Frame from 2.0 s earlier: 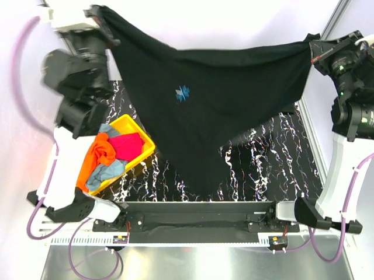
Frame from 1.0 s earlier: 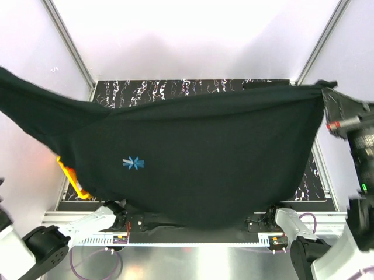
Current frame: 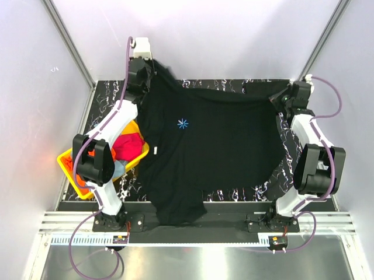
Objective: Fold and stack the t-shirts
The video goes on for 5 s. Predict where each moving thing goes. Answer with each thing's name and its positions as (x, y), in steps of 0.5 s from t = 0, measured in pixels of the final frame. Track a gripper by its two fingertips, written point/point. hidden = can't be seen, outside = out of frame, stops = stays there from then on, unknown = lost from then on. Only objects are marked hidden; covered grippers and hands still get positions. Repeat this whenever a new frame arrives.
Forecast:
black t-shirt with blue star print: (202, 143) (170, 137) (150, 136) (178, 156) (200, 157) (206, 146) (213, 146) (211, 130) (199, 94) (194, 143) (220, 140)
robot's left gripper: (145, 58)/(145, 58) (96, 27)/(96, 27) outside outside (136, 46)/(136, 46) (151, 66)/(151, 66) (153, 83)/(153, 83) (145, 66)/(145, 66) (35, 37)/(35, 37) outside (114, 21)/(114, 21)
robot's right gripper: (272, 97)/(272, 97) (300, 68)/(300, 68) (339, 121)/(339, 121) (350, 94)/(350, 94) (289, 100)/(289, 100) (275, 107)/(275, 107) (288, 96)/(288, 96) (303, 89)/(303, 89) (373, 74)/(373, 74) outside (339, 68)/(339, 68)

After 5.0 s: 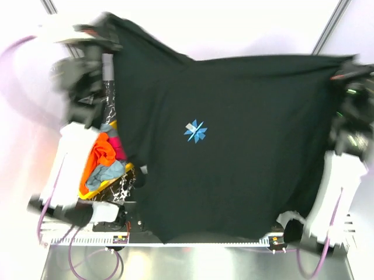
black t-shirt with blue star print: (220, 139) (220, 144) (221, 138) (222, 140) (223, 142) (224, 143) (224, 144) (224, 144) (224, 145) stops
robot's left gripper: (105, 15)/(105, 15) (160, 68)/(160, 68) (163, 75)/(163, 75) (164, 93)/(164, 93) (167, 118)/(167, 118) (163, 125)/(163, 125) (166, 129)/(166, 129) (167, 139)/(170, 139) (185, 153)/(188, 153) (180, 171)/(182, 171) (181, 153)/(188, 154)
robot's right gripper: (348, 63)/(348, 63) (298, 101)/(298, 101) (290, 98)/(290, 98) (292, 103)/(292, 103) (292, 108)/(292, 108) (292, 112)/(292, 112) (295, 115)/(295, 115) (298, 118)/(301, 125) (288, 138)/(290, 143) (292, 157)/(293, 160) (297, 142)/(299, 146)

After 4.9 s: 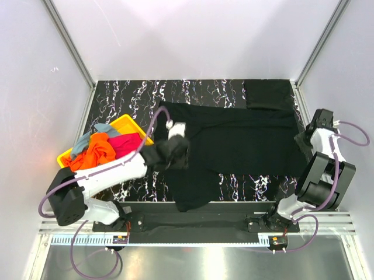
robot's left gripper: (179, 159)/(187, 159) (171, 118)/(179, 119) (180, 124)/(188, 126) (181, 127)/(188, 130) (189, 127)/(189, 127) (195, 136)/(195, 136) (200, 144)/(200, 145) stops
robot's right gripper: (297, 145)/(298, 148) (284, 126)/(286, 130) (276, 124)/(278, 127) (276, 123)/(278, 126) (277, 121)/(279, 124) (282, 112)/(287, 119) (286, 111)/(290, 116) (284, 116)/(287, 120) (291, 117)/(293, 119) (293, 116)/(295, 119) (290, 118)/(292, 121)

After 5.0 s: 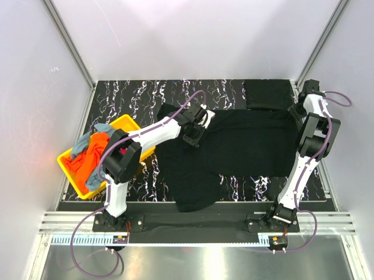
robot's left gripper: (197, 145)/(198, 145) (197, 145)/(197, 145) (195, 143)/(195, 143) (192, 141)/(193, 141) (191, 149)/(191, 150) (190, 152)/(193, 154) (178, 119)/(185, 121) (173, 122)/(179, 122) (171, 123)/(176, 122) (174, 113)/(176, 113) (165, 121)/(167, 121)
robot's right gripper: (290, 118)/(292, 121) (290, 120)/(290, 120) (292, 118)/(292, 118) (297, 116)/(297, 116) (295, 131)/(295, 131) (297, 130)/(297, 130) (294, 126)/(295, 129) (289, 128)/(289, 130) (295, 130)/(295, 132) (288, 120)/(288, 121) (291, 128)/(291, 129)

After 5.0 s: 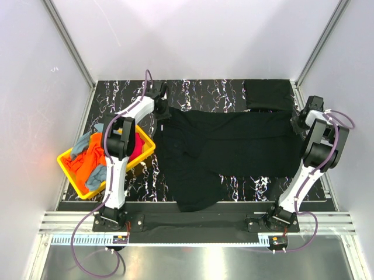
robot's left gripper: (165, 121)/(167, 121) (167, 120)/(170, 120) (172, 119)/(174, 118) (171, 118)/(174, 118) (169, 118)/(173, 117) (166, 111)/(171, 111) (164, 117)/(169, 117) (166, 120)/(166, 120) (161, 118)/(167, 116) (165, 129)/(171, 129) (168, 155)/(174, 155)
robot's right gripper: (291, 128)/(291, 129) (292, 129)/(292, 129) (292, 123)/(293, 126) (290, 135)/(291, 137) (293, 139)/(294, 141) (288, 128)/(290, 129) (283, 124)/(284, 125) (287, 126)/(288, 127) (289, 126)/(290, 129) (246, 124)/(249, 128) (208, 150)/(211, 153)

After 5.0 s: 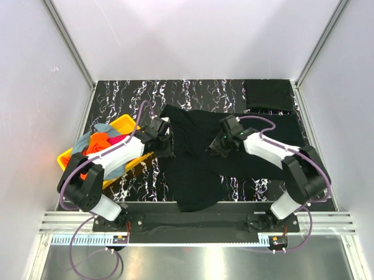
robot's left gripper: (168, 155)/(174, 154) (165, 155)/(172, 153) (165, 155)/(173, 154) (163, 155)/(171, 154) (166, 155)/(167, 155) (168, 151)/(168, 151) (171, 157)/(171, 157) (177, 162)/(177, 162) (180, 167)/(180, 167) (179, 164)/(179, 164) (175, 170)/(180, 170)
robot's right gripper: (208, 150)/(211, 153) (198, 156)/(202, 159) (197, 155)/(200, 158) (198, 156)/(198, 156) (198, 156)/(198, 156) (200, 151)/(200, 151) (207, 147)/(207, 147) (210, 150)/(210, 150) (212, 151)/(212, 151) (213, 149)/(213, 149) (215, 158)/(219, 160)

